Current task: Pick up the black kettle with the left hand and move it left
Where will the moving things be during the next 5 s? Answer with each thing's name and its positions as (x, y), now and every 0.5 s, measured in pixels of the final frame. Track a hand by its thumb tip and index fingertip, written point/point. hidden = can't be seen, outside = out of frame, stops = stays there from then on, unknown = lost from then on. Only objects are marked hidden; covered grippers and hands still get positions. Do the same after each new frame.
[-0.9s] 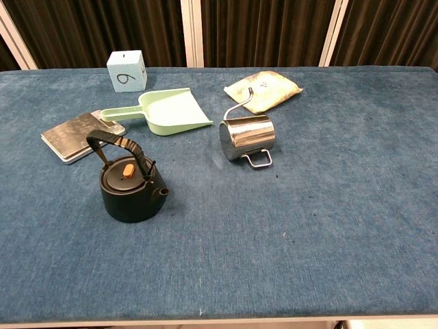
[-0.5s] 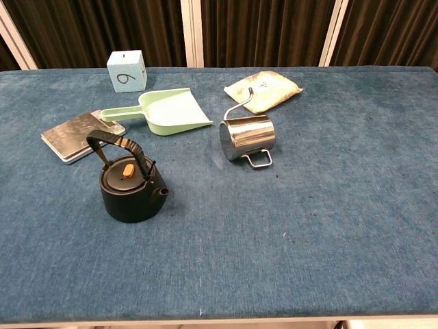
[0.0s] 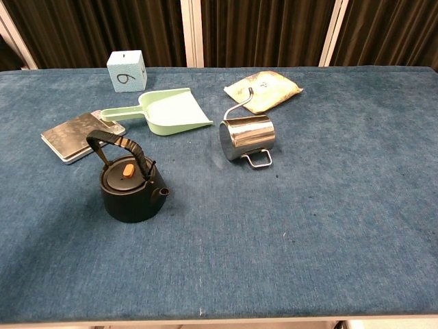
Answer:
black kettle: (131, 183) (131, 183) (131, 183) (131, 183) (131, 183) (131, 183) (128, 184) (124, 184) (106, 179) (92, 158) (82, 141)
left robot hand: outside (118, 173)/(133, 109) (142, 186)/(129, 141) (144, 193)/(115, 157) (145, 201)/(103, 167) (162, 204)/(107, 169) (163, 185)/(111, 165) (158, 173)/(109, 160) (143, 163)/(96, 148) (127, 115)/(80, 120) (107, 99)/(69, 102)

